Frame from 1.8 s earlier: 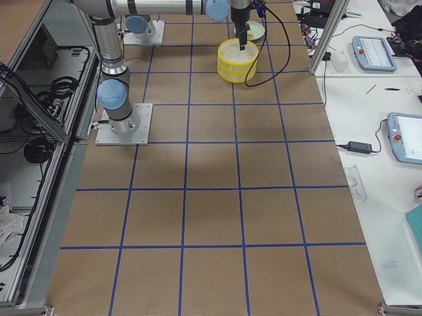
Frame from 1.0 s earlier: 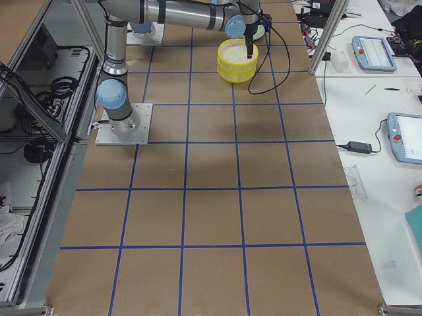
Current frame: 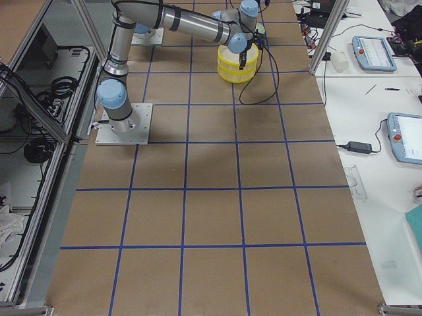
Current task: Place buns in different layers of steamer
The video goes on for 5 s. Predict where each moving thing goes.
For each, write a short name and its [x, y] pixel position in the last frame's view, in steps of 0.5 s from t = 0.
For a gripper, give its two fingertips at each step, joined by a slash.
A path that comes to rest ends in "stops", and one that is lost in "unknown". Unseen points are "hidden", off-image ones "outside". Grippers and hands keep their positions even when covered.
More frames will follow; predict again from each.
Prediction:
yellow steamer layer: [237, 56] [239, 56] [240, 57] [240, 61] [238, 72] [236, 84] [236, 85] [235, 85] [235, 85] [235, 84] [235, 75]
robot's left gripper: [253, 24]/[254, 30] [250, 31]/[250, 37] [248, 33]/[248, 38] [250, 31]/[250, 32] [257, 18]/[257, 19] [256, 24]/[256, 25] [244, 43]/[244, 44] [237, 54]/[236, 55] [240, 49]/[238, 55] [242, 44]/[241, 52] [248, 24]/[245, 33]
robot's right gripper: [241, 62]/[241, 69] [240, 63]/[240, 65] [239, 58]/[239, 60] [242, 77]/[242, 78] [240, 98]/[240, 100] [240, 102]/[241, 104] [240, 102]/[240, 104] [240, 102]/[240, 104] [239, 102]/[240, 103] [239, 102]/[239, 103] [237, 99]/[238, 100]

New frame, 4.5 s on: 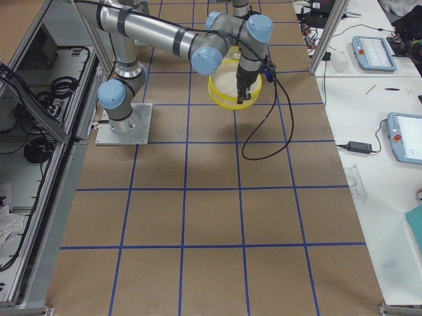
yellow steamer layer: [235, 84] [234, 75] [234, 65] [236, 57] [241, 52] [240, 52] stops
robot's left gripper: [243, 43]/[241, 51] [248, 22]/[245, 31] [248, 6]/[245, 16] [245, 12]/[244, 21] [245, 20]/[244, 27] [245, 23]/[245, 30] [244, 25]/[243, 32] [244, 27]/[244, 29] [246, 21]/[246, 22] [246, 10]/[246, 11] [244, 4]/[244, 5]
robot's right gripper: [239, 101]/[239, 103] [237, 98]/[238, 100] [237, 80]/[237, 82] [241, 65]/[242, 66] [242, 61]/[242, 63] [241, 64]/[241, 65] stops

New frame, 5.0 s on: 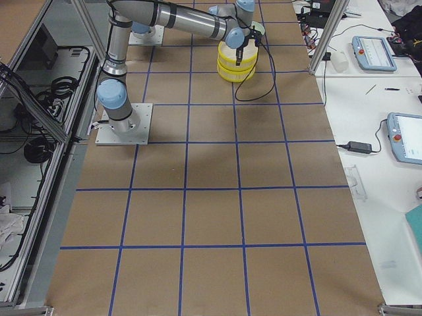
brown bun: hidden hidden hidden hidden hidden hidden [241, 37] [238, 46] [236, 55] [234, 61] [234, 61]
robot's left gripper: [244, 4]/[244, 5] [244, 5]/[244, 6] [244, 6]/[244, 7] [244, 6]/[244, 7] [245, 8]/[245, 9] [244, 23]/[244, 24] [240, 39]/[241, 40] [239, 40]/[240, 45] [240, 36]/[241, 43] [244, 19]/[244, 27] outside/[240, 2]
robot's right gripper: [238, 64]/[238, 65] [237, 65]/[237, 67] [237, 65]/[237, 67] [237, 62]/[237, 68] [240, 52]/[240, 65] [227, 40]/[230, 53] stops

